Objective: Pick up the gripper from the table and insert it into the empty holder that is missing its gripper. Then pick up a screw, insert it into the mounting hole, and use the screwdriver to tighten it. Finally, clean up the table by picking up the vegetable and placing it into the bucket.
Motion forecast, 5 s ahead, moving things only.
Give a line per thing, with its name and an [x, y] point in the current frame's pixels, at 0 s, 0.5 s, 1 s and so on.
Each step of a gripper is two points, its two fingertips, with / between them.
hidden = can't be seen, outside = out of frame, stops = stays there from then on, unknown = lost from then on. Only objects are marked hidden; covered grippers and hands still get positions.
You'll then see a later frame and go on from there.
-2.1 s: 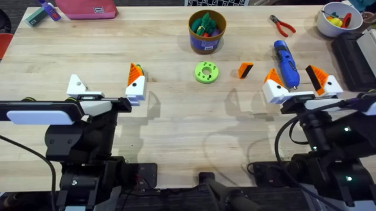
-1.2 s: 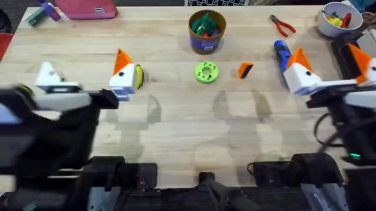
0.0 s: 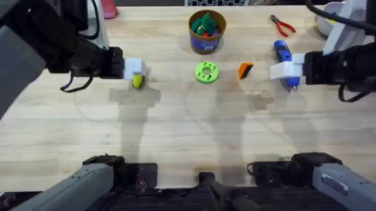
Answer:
left gripper: [137, 68]/[143, 70] [143, 66]/[147, 74] [134, 70]/[140, 79] [133, 70]/[139, 79] [129, 49]/[133, 58] [122, 40]/[126, 48] [113, 38]/[120, 43] [102, 43]/[124, 45] [90, 50]/[131, 48] [78, 57]/[137, 51] [96, 65]/[154, 69]

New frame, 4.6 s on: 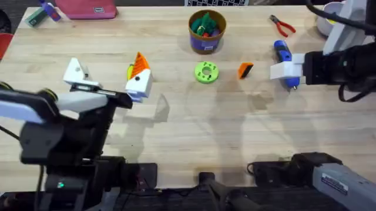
left gripper: [75, 58]/[139, 52] [102, 66]/[157, 74] [128, 75]/[176, 96] [149, 82]/[191, 114] stops
right gripper: [273, 73]/[277, 73] [273, 73]/[277, 73] [273, 73]/[277, 73] [273, 73]/[277, 73] [273, 73]/[277, 73] [273, 73]/[277, 73] [267, 72]/[277, 71] [254, 69]/[277, 67] [241, 67]/[276, 63] [241, 68]/[266, 66] [241, 70]/[255, 69]

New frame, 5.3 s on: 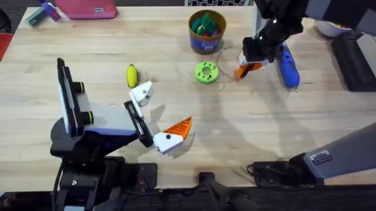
orange gripper finger: [245, 70] [243, 55] [238, 2] [216, 31] [195, 60] [173, 90] [166, 100] [162, 96] [161, 96] [158, 93] [153, 92]
right gripper: [240, 70]/[249, 71] [241, 55]/[248, 57] [244, 2]/[248, 8] [224, 30]/[226, 38] [203, 58]/[205, 67] [182, 86]/[184, 94] [175, 96]/[178, 103] [172, 92]/[176, 100] [170, 92]/[174, 100] [166, 89]/[171, 97] [162, 87]/[166, 95]

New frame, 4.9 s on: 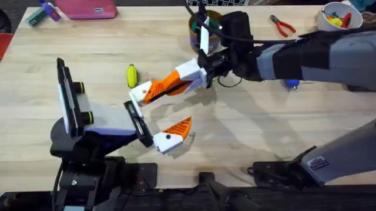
left gripper: [151, 81]/[192, 116] [150, 81]/[191, 115] [149, 81]/[190, 114] [147, 79]/[189, 112] [147, 80]/[190, 112] [147, 80]/[190, 113] [150, 81]/[191, 115] [158, 83]/[192, 116] [168, 85]/[192, 116] [173, 87]/[192, 116] [173, 87]/[192, 116]
right gripper: [163, 87]/[167, 95] [160, 86]/[164, 94] [157, 87]/[162, 95] [155, 86]/[159, 94] [155, 86]/[159, 94] [155, 86]/[159, 94] [149, 81]/[161, 96] [164, 75]/[182, 88] [185, 69]/[207, 76] [199, 68]/[226, 68] [203, 74]/[230, 66]

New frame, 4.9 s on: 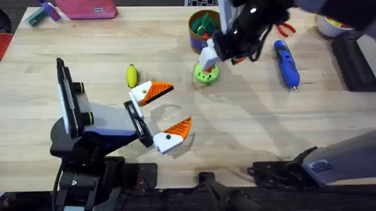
small black screw: [210, 76] [210, 76] [210, 76] [210, 76] [212, 75] [211, 39] hidden hidden hidden hidden hidden
right gripper: [204, 73]/[232, 64] [200, 77]/[220, 73] [201, 78]/[215, 76] [206, 78]/[212, 77] [210, 75]/[213, 74] [208, 38]/[212, 38] [178, 53]/[182, 52] [147, 83]/[151, 83] [145, 89]/[149, 89] [143, 95]/[148, 95] [143, 94]/[147, 94]

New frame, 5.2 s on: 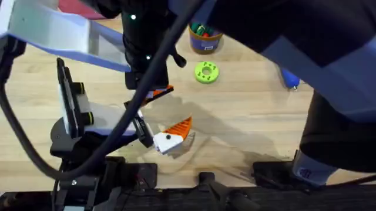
orange gripper finger: [153, 93] [153, 93] [153, 93] [153, 93] [153, 93] [153, 93] [153, 93] [154, 94] [154, 94] [162, 107] [162, 107]
small black screw: hidden hidden hidden hidden [145, 91] [145, 91] [145, 91] [145, 92] [146, 93] [152, 106] [152, 106]
left gripper: [173, 87]/[192, 116] [173, 88]/[192, 116] [173, 88]/[192, 116] [173, 88]/[192, 117] [173, 88]/[192, 117] [173, 88]/[192, 117] [173, 88]/[192, 117] [174, 89]/[191, 116] [175, 90]/[190, 115] [182, 101]/[183, 103] [182, 101]/[183, 103]
right gripper: [143, 93]/[147, 93] [143, 93]/[147, 93] [143, 95]/[147, 92] [142, 96]/[149, 81] [156, 69]/[166, 61] [219, 77]/[229, 74] [244, 66]/[253, 65] [254, 62]/[263, 62] [254, 62]/[263, 62] [253, 61]/[263, 61] [277, 47]/[322, 45]

